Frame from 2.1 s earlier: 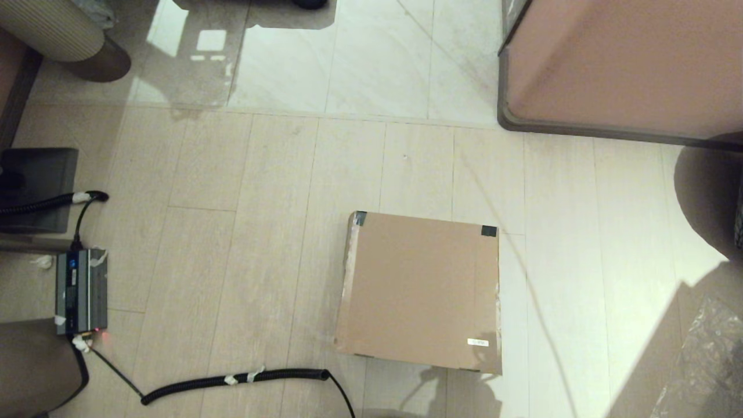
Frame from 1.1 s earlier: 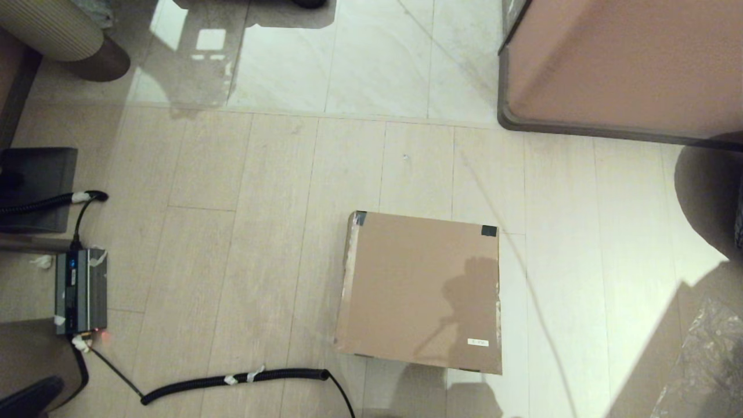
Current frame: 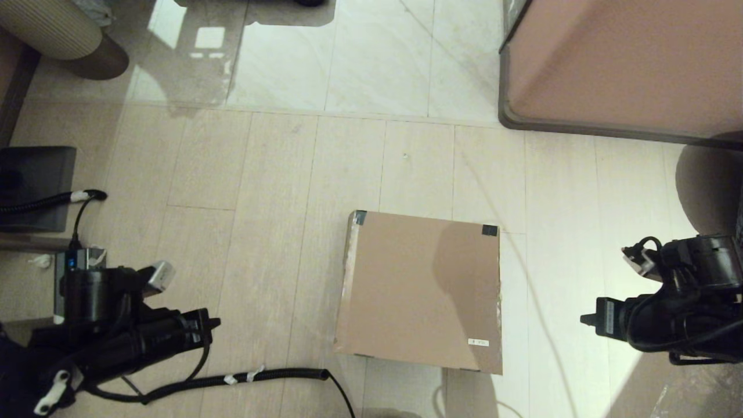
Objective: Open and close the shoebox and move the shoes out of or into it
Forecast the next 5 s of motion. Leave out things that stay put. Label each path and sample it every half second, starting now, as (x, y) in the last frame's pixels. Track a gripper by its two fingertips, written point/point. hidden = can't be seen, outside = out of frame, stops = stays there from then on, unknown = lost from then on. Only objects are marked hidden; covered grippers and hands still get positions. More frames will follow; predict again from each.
robot's left gripper: (211, 329)/(212, 329) (264, 316)/(265, 316) (306, 318)/(307, 318) (325, 316)/(326, 316) (334, 317)/(335, 317) (333, 317)/(334, 317) (333, 317)/(335, 317) (342, 322)/(343, 322) (341, 318)/(342, 318) (341, 304)/(343, 304) (341, 284)/(342, 284)
robot's right gripper: (579, 316)/(581, 316) (538, 317)/(540, 317) (533, 352)/(534, 353) (527, 374)/(528, 374) (509, 366)/(511, 366) (506, 346)/(507, 347) (493, 323)/(495, 324) (493, 317)/(494, 317) (494, 308)/(495, 309) stops

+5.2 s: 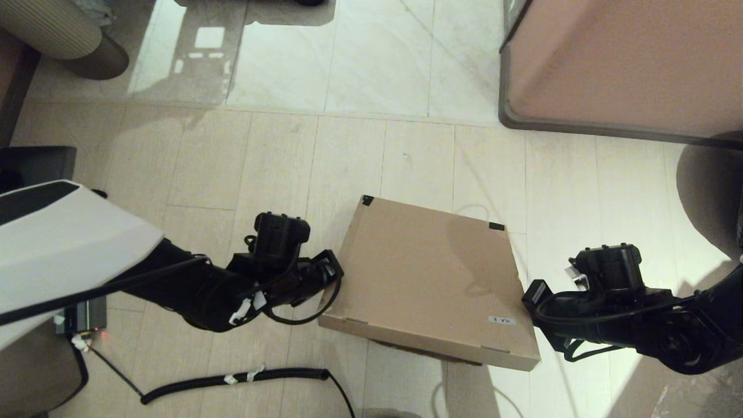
brown cardboard shoebox with hinged lid: (430, 284) (425, 283) (423, 280) (424, 276) (426, 271) (432, 245) (436, 211) (421, 219) (416, 227) stops
robot's left gripper: (338, 280)/(339, 279) (324, 271)/(326, 270) (305, 258)/(306, 257) (295, 253)/(296, 252) (293, 251)/(295, 250) (292, 249)/(293, 248) (344, 241)/(345, 240) (355, 239)/(356, 238) (296, 275)/(297, 275) (247, 275)/(249, 275) (200, 280)/(202, 280)
robot's right gripper: (497, 309)/(498, 310) (497, 308)/(498, 310) (499, 308)/(499, 309) (497, 296)/(498, 297) (514, 274)/(514, 276) (530, 218)/(529, 219) (518, 197)/(518, 198) (532, 197)/(532, 198) (507, 257)/(508, 259) (431, 305)/(455, 311) (395, 310)/(433, 313)

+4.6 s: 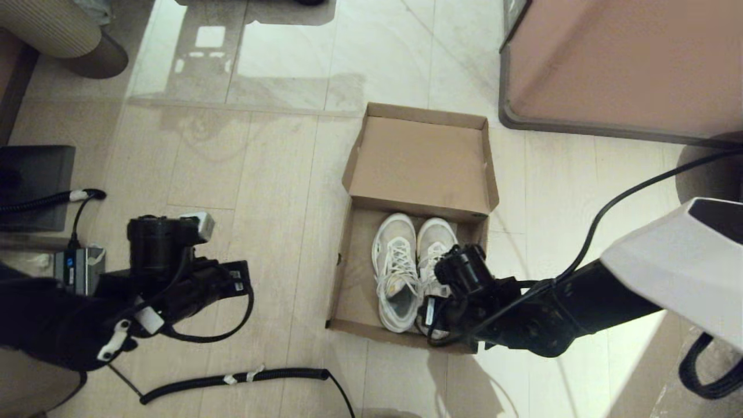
white sneaker: (397, 273) (397, 273) (397, 273) (397, 273) (397, 273) (401, 281) (397, 281) (395, 268) (407, 255) (464, 225) (555, 207)
white sneaker: (439, 279) (439, 279) (439, 279) (439, 279) (439, 279) (443, 289) (440, 297) (446, 294) (466, 289) (519, 258) (604, 233)
robot's left gripper: (235, 275)/(236, 274) (196, 283)/(197, 283) (176, 282)/(178, 282) (159, 290)/(161, 289) (148, 280)/(150, 279) (80, 285)/(83, 284) (47, 282)/(50, 282) (71, 291)/(74, 290) (112, 284)/(115, 283) (147, 279)/(150, 278) (177, 284)/(179, 284)
robot's right gripper: (419, 309)/(447, 315) (396, 309)/(435, 311) (394, 304)/(436, 306) (389, 301)/(430, 301) (405, 300)/(427, 301) (414, 308)/(427, 309) (407, 303)/(420, 306) (397, 299)/(412, 303) (421, 284)/(437, 289) (476, 252)/(491, 258) (579, 229)/(594, 235)

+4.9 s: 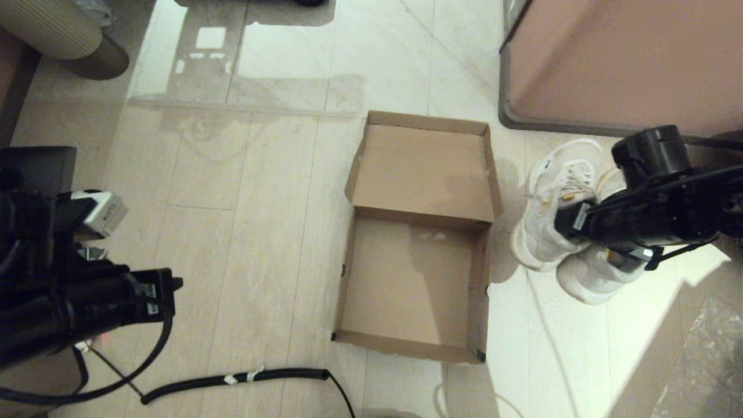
white sneaker: (556, 206) (545, 216) (539, 217) stops
white sneaker: (606, 235) (593, 226) (586, 225) (579, 225) stops
robot's left gripper: (173, 284)/(175, 284) (182, 294)/(184, 294) (183, 298)/(185, 298) (182, 297)/(184, 297) (174, 299)/(177, 299) (158, 320)/(161, 319) (164, 314)/(167, 314) (189, 297)/(192, 297) stops
robot's right gripper: (568, 229)/(583, 236) (569, 235)/(582, 236) (548, 238)/(569, 239) (551, 237)/(588, 240) (568, 228)/(617, 231) (569, 246)/(618, 248) (573, 242)/(576, 243) (538, 219)/(539, 219) (505, 199)/(506, 199) (489, 211)/(490, 211) (486, 207)/(487, 207)

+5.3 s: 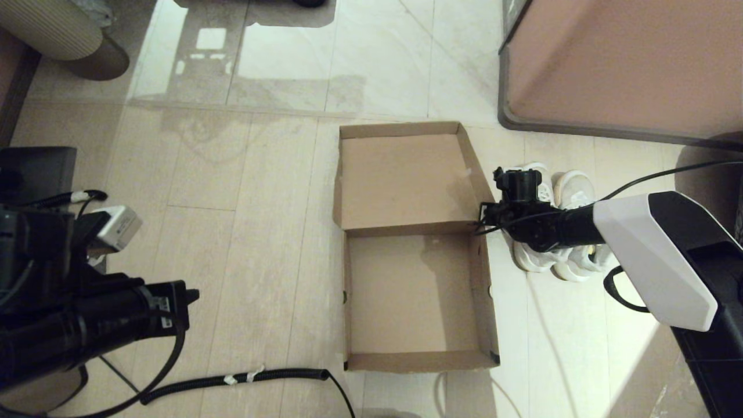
robot's left gripper: (189, 295)/(191, 295) (187, 295)/(189, 295) (187, 296)/(189, 295) (180, 295)/(182, 295) (174, 298)/(176, 298) (173, 299)/(176, 298) (173, 300)/(175, 300) (164, 303)/(166, 303) (143, 326)/(145, 326) (154, 333)/(156, 332) (172, 335)/(174, 335)
robot's right gripper: (496, 210)/(498, 210) (505, 214)/(507, 215) (510, 219)/(512, 219) (511, 245)/(513, 245) (509, 259)/(510, 259) (495, 265)/(496, 265) (501, 262)/(503, 262) (541, 263)/(543, 263) (638, 261)/(640, 262) (661, 243)/(664, 243) (645, 234)/(647, 235)

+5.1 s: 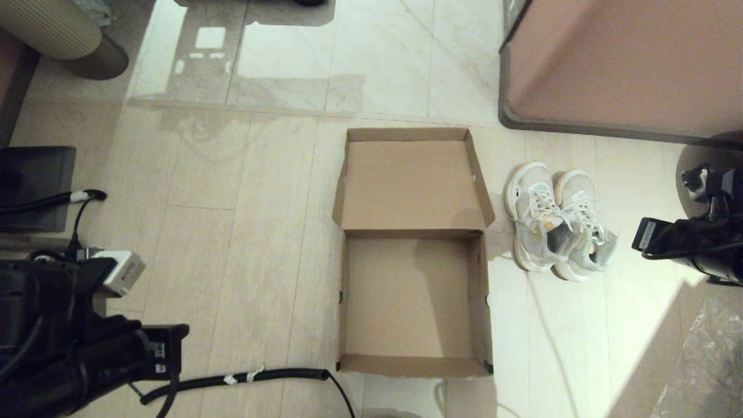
white sneaker: (534, 217) (534, 217) (534, 217) (534, 217) (534, 215) (537, 213) (553, 219) (573, 233) (572, 253) (544, 266) (517, 280)
white sneaker: (579, 225) (579, 225) (579, 225) (579, 225) (579, 224) (580, 224) (601, 234) (630, 248) (634, 267) (604, 274) (574, 282)
robot's left gripper: (178, 329)/(180, 329) (193, 313)/(195, 313) (204, 306)/(206, 306) (209, 309)/(211, 309) (210, 310)/(212, 310) (209, 309)/(211, 309) (204, 314)/(206, 313) (199, 333)/(202, 333) (185, 347)/(187, 346) (177, 336)/(179, 336) (147, 331)/(150, 330)
robot's right gripper: (641, 234)/(643, 234) (615, 231)/(634, 235) (582, 232)/(618, 240) (558, 229)/(597, 236) (550, 236)/(576, 240) (556, 230)/(571, 232) (582, 224)/(591, 226) (612, 240)/(623, 243) (614, 250)/(626, 253) (586, 254)/(597, 256) (555, 272)/(566, 272)

